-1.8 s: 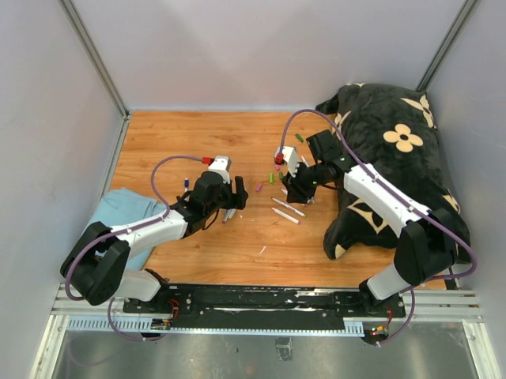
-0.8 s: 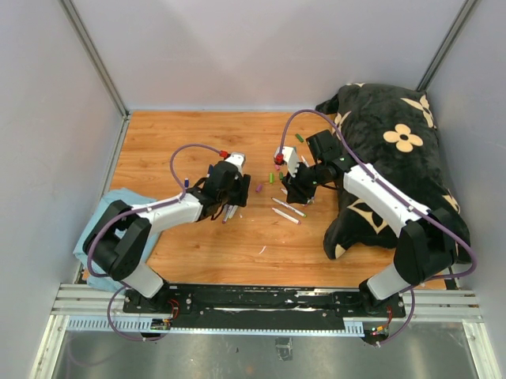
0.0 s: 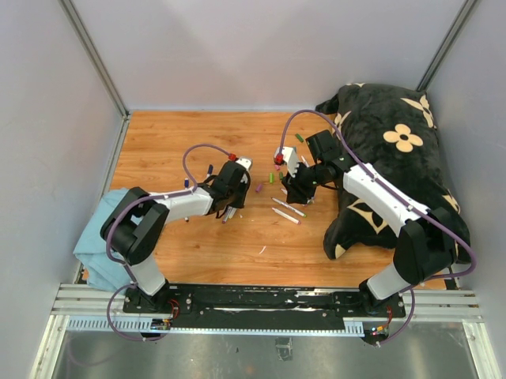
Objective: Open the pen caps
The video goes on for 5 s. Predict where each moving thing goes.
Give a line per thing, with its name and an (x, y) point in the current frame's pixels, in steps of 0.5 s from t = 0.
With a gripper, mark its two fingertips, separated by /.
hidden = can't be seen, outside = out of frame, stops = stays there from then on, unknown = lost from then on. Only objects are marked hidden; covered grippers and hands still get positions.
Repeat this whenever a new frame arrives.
white pen with peach tip: (236, 203) (236, 203) (234, 205) (233, 206) (232, 214) (235, 212) (237, 209) (239, 207) (239, 204) (238, 202) (240, 200)
peach pen cap: hidden hidden hidden hidden (239, 200) (240, 194) (240, 191) (239, 188) (238, 185) (236, 182) (237, 180)
robot's left gripper: (238, 198)/(244, 200) (237, 200)/(241, 202) (233, 202)/(236, 203) (234, 204)/(236, 205) (234, 210)/(234, 210) (236, 206)/(237, 206) (240, 202)/(240, 202) (239, 198)/(240, 199) (239, 199)/(239, 199) (238, 196)/(238, 196) (239, 194)/(239, 194)
robot's right gripper: (288, 201)/(291, 192) (288, 201)/(291, 192) (288, 201)/(291, 192) (287, 202)/(290, 193) (280, 210)/(282, 202) (276, 208)/(278, 199) (273, 210)/(274, 202) (271, 210)/(272, 202) (269, 210)/(270, 202) (266, 211)/(268, 203) (262, 208)/(264, 202)

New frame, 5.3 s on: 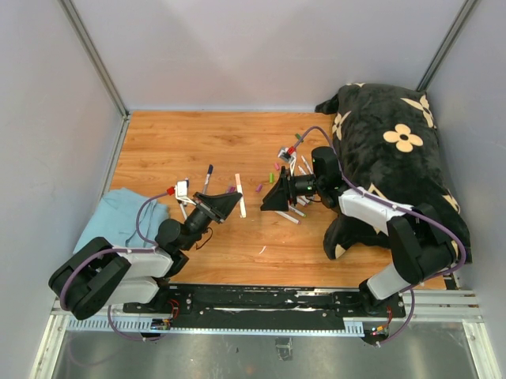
white pen with peach tip: (241, 198) (247, 199) (253, 199) (258, 200) (258, 199) (270, 200) (275, 196) (276, 197) (278, 195) stops
peach pen cap: (238, 178) (244, 179) (251, 180) (257, 180) (259, 179) (268, 182) (273, 177) (274, 178) (277, 177) stops
robot's left gripper: (240, 193)/(240, 193) (242, 192)/(242, 192) (251, 192)/(252, 192) (257, 194)/(257, 194) (246, 188)/(253, 190) (242, 158)/(257, 159) (236, 137)/(253, 129) (231, 149)/(251, 149) (234, 186)/(250, 193) (235, 199)/(244, 209) (238, 198)/(243, 209)
robot's right gripper: (261, 207)/(263, 201) (260, 206)/(262, 200) (257, 204)/(258, 198) (252, 209)/(253, 207) (254, 208)/(254, 207) (267, 210)/(267, 208) (272, 205)/(272, 204) (273, 207)/(273, 206) (274, 205)/(274, 203) stops

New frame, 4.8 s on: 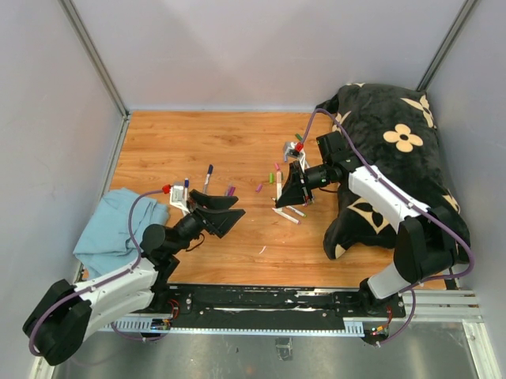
robot's left gripper: (237, 197)/(243, 209) (239, 198)/(242, 211) (243, 193)/(246, 206) (248, 190)/(251, 202) (250, 189)/(253, 202) (252, 187)/(255, 199) (255, 184)/(258, 197) (258, 181)/(261, 192) (271, 174)/(274, 179) (276, 176)/(279, 180) (280, 178)/(281, 180)

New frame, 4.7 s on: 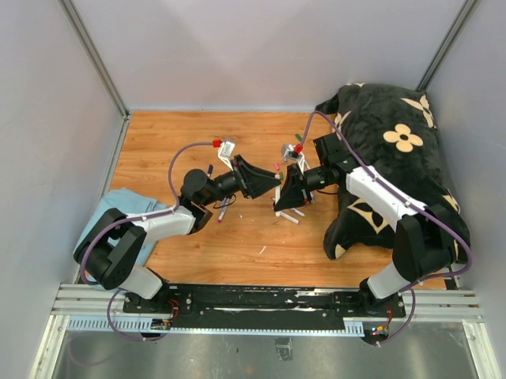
white pen with peach tip: (277, 197) (274, 199) (273, 197) (272, 196) (268, 199) (278, 208) (287, 217) (286, 228) (285, 227) stops
peach pen cap: (277, 178) (272, 179) (269, 178) (263, 173) (244, 164) (226, 178) (208, 191) (209, 196) (212, 198) (216, 201) (219, 202)
robot's left gripper: (278, 176)/(280, 180) (280, 179)/(281, 180) (273, 178)/(273, 178) (271, 176)/(271, 176) (235, 147)/(235, 147) (204, 157)/(204, 158) (209, 191)/(210, 191) (212, 196)/(212, 196) (214, 199)/(215, 199) (218, 203)/(219, 203) (220, 204)/(221, 204)
robot's right gripper: (274, 208)/(273, 206) (273, 209)/(273, 206) (271, 211)/(270, 202) (266, 202)/(266, 199) (258, 210)/(258, 209) (264, 212)/(264, 211) (284, 228)/(284, 226) (286, 234)/(287, 232) (288, 235)/(289, 233) (288, 229)/(289, 226) (288, 229)/(289, 226)

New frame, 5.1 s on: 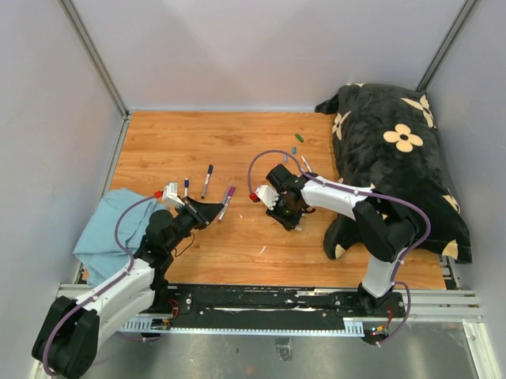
peach pen cap: (220, 203) (222, 204) (229, 210) hidden hidden hidden (259, 195) stops
robot's left gripper: (221, 205)/(222, 204) (223, 206)/(223, 205) (230, 211)/(231, 211) (244, 209)/(245, 208) (251, 195)/(252, 195) (248, 195)/(252, 194) (245, 195)/(252, 192) (228, 195)/(238, 195) (217, 201)/(229, 203) (220, 205)/(230, 207) (222, 205)/(232, 208)
robot's right gripper: (287, 229)/(289, 226) (284, 235)/(290, 221) (282, 231)/(288, 216) (283, 223)/(288, 207) (288, 219)/(293, 204) stops

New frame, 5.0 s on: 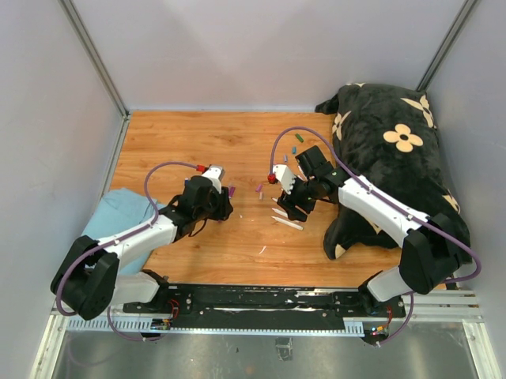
white pen with purple cap: (227, 205) (227, 205) (227, 205) (227, 205) (227, 205) (227, 205) (227, 205) (229, 205) (230, 206) (232, 206) (240, 213)
robot's left gripper: (222, 206)/(232, 208) (226, 208)/(234, 210) (226, 208)/(234, 210) (227, 205)/(235, 207) (228, 205)/(235, 207) (226, 204)/(233, 206) (224, 204)/(232, 206) (226, 206)/(230, 208) (227, 210)/(232, 211) (229, 212)/(233, 213) (239, 220)/(242, 221)

